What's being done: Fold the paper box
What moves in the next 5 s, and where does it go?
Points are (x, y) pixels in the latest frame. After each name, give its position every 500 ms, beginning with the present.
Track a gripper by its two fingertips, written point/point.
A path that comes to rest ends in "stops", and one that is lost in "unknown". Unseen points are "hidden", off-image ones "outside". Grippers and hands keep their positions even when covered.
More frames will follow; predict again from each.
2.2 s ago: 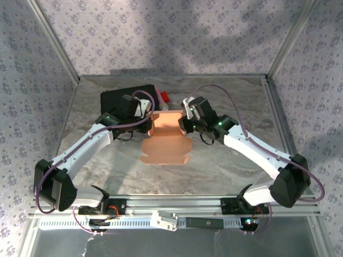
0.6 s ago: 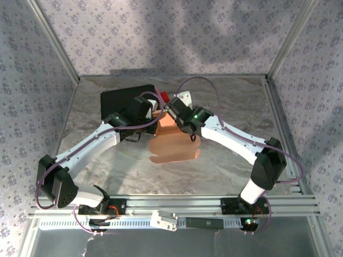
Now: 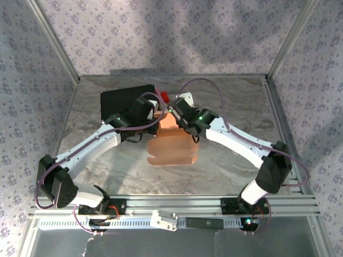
orange paper box: (172, 138) (172, 139) (171, 139) (171, 141) (173, 145) (173, 148) stops
robot's left gripper: (155, 124)/(156, 125) (156, 124)/(157, 124) (156, 124)/(157, 124) (158, 127)/(158, 127) (160, 132)/(161, 132) (163, 136)/(163, 136) (163, 137)/(165, 137) (164, 138)/(165, 138) (164, 138)/(165, 138) (161, 142)/(164, 143) (154, 133)/(162, 134)
robot's right gripper: (183, 115)/(192, 113) (182, 116)/(194, 114) (186, 123)/(192, 122) (191, 126)/(192, 126) (191, 131)/(192, 131) (192, 133)/(193, 133) (192, 134)/(194, 134) (192, 134)/(193, 134) (193, 135)/(194, 135) (191, 135)/(192, 135) (190, 134)/(191, 134)

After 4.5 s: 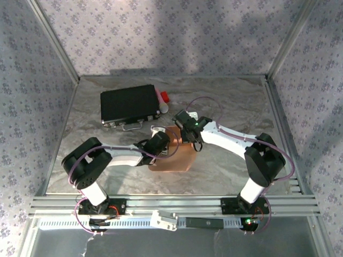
robot's left gripper: (161, 142)/(164, 143) (154, 134)/(162, 134) (153, 134)/(161, 135) (159, 132)/(160, 132) (159, 130)/(160, 131) (152, 128)/(162, 128) (149, 127)/(158, 127) (151, 130)/(158, 130) (156, 130)/(158, 130) (155, 129)/(156, 129) (150, 126)/(159, 127)

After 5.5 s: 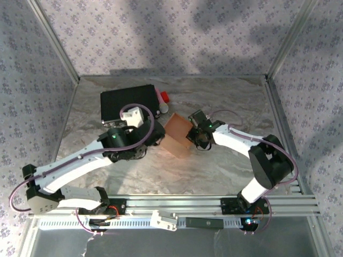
orange paper box: (174, 135) (173, 134) (173, 134) (171, 138) (168, 141) (166, 145) (165, 151) (168, 147) (169, 146) stops
robot's left gripper: (141, 131)/(154, 125) (152, 143)/(163, 136) (155, 143)/(160, 140) (156, 142)/(156, 142) (153, 140)/(153, 139) (152, 134)/(153, 134) (161, 133)/(161, 133) (171, 127)/(171, 127) (173, 130)/(173, 130) stops
robot's right gripper: (192, 139)/(193, 140) (191, 140)/(192, 141) (190, 141)/(190, 142) (189, 144)/(190, 145) (186, 136)/(195, 147) (203, 119)/(212, 125) (200, 123)/(210, 125) (199, 128)/(208, 129) (199, 129)/(208, 130) (189, 145)/(198, 146) (187, 146)/(192, 147)

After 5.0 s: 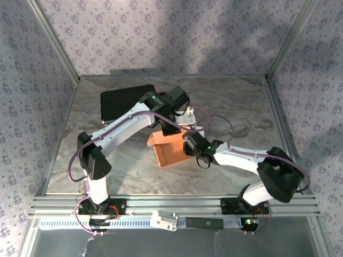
orange paper box: (171, 147) (171, 147) (172, 146) (174, 141) (175, 137) (176, 135) (176, 133) (175, 134) (175, 134) (175, 135) (172, 136)
robot's left gripper: (174, 129)/(174, 129) (173, 129)/(173, 129) (174, 129)/(174, 129) (176, 122)/(177, 125) (145, 120)/(152, 123) (153, 144)/(161, 146) (159, 139)/(167, 142) (153, 144)/(160, 145) (157, 142)/(163, 143) (159, 144)/(163, 144) (158, 146)/(162, 146)
robot's right gripper: (187, 146)/(192, 147) (186, 150)/(192, 150) (186, 150)/(193, 150) (189, 148)/(190, 148) (193, 145)/(194, 145) (194, 143)/(195, 143) (193, 143)/(194, 143) (192, 143)/(192, 143) stops

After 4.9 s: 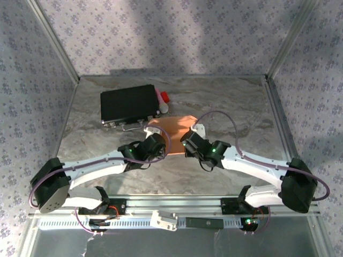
robot's left gripper: (160, 145)/(161, 145) (159, 145)/(159, 145) (155, 142)/(161, 143) (153, 139)/(161, 140) (156, 137)/(157, 138) (155, 135)/(170, 138) (144, 147)/(157, 147) (149, 147)/(159, 147) (155, 140)/(156, 140) (151, 138)/(161, 139) (149, 147)/(159, 149)
robot's right gripper: (191, 145)/(192, 145) (189, 146)/(189, 146) (188, 145)/(189, 145) (185, 145)/(186, 145) (186, 147)/(187, 147) (186, 148)/(186, 148) stops

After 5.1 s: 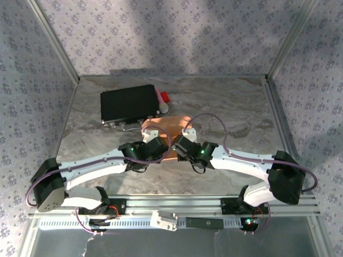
orange paper box: (167, 139) (166, 138) (166, 136) (162, 139) (158, 146) (162, 143) (166, 140) (168, 139) (167, 141) stops
robot's left gripper: (148, 149)/(158, 150) (151, 152)/(153, 152) (151, 148)/(152, 148) (143, 151)/(152, 153) (144, 146)/(156, 146) (140, 147)/(152, 147) (134, 138)/(146, 138) (140, 133)/(150, 137) (145, 135)/(148, 137) (149, 136)/(149, 136) (150, 134)/(150, 134)
robot's right gripper: (185, 149)/(185, 149) (183, 149)/(184, 149) (183, 145)/(184, 145) (181, 146)/(181, 146) (178, 152)/(179, 152) (180, 151)/(181, 151) (183, 149)/(184, 149) (184, 150)/(185, 150) (184, 150)/(185, 150) (183, 151)/(186, 150) (188, 140)/(195, 140)

